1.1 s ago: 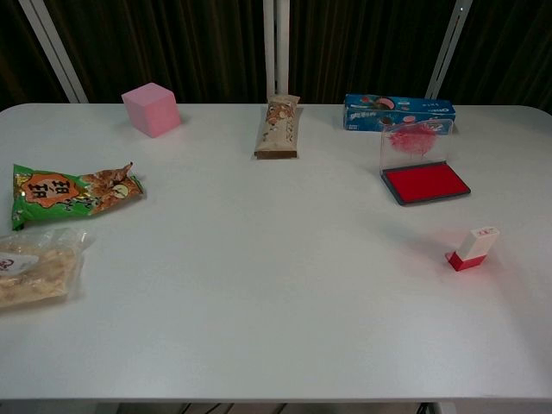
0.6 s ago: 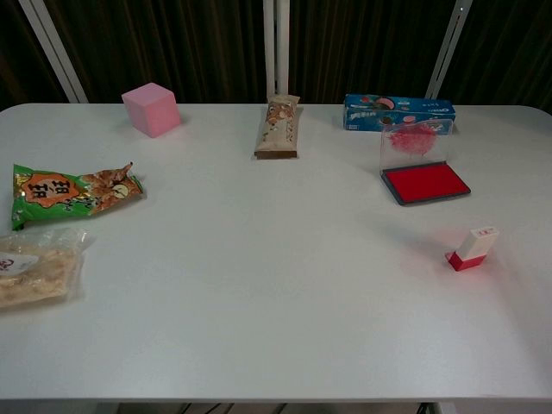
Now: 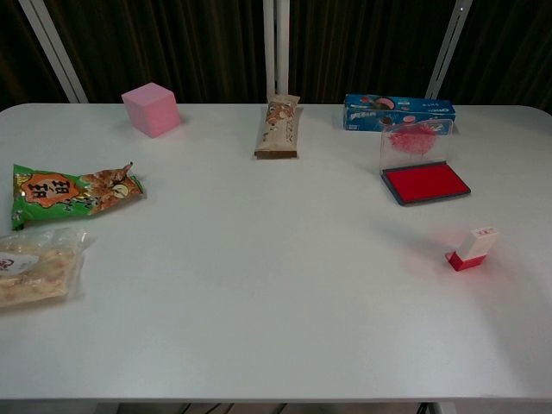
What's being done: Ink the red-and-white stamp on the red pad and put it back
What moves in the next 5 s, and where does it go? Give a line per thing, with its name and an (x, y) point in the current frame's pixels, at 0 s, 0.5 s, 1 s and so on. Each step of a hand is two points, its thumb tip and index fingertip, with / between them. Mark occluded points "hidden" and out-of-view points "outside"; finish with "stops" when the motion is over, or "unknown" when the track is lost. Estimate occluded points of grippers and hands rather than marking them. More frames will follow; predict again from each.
red-and-white stamp: (473, 249) (473, 249) (473, 249) (473, 249) (473, 249) (472, 249) (471, 248) (472, 240) (469, 213) (459, 164) (444, 166)
five-fingered robot hand: outside outside (536, 246)/(485, 166) (500, 251)/(467, 208) (483, 252)/(464, 223) (477, 251)/(467, 232) (474, 251)/(468, 236) (474, 244)/(468, 229) (470, 217)/(465, 201) (458, 166)/(454, 150) (442, 169)/(439, 154)

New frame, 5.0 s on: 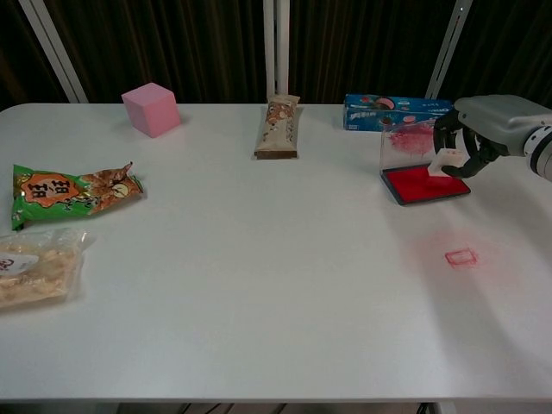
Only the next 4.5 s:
red-and-white stamp: (444, 166) (439, 168) (436, 169) (436, 150) (472, 191) (485, 228) (475, 239) (472, 243) stops
five-fingered robot hand: (442, 169)/(439, 154) (437, 169)/(432, 155) (434, 171)/(429, 157) (433, 153)/(429, 137) (471, 194)/(465, 178) (485, 231)/(479, 216) (475, 242)/(470, 227) (471, 246)/(466, 230) (473, 248)/(466, 233) (494, 248)/(461, 192)

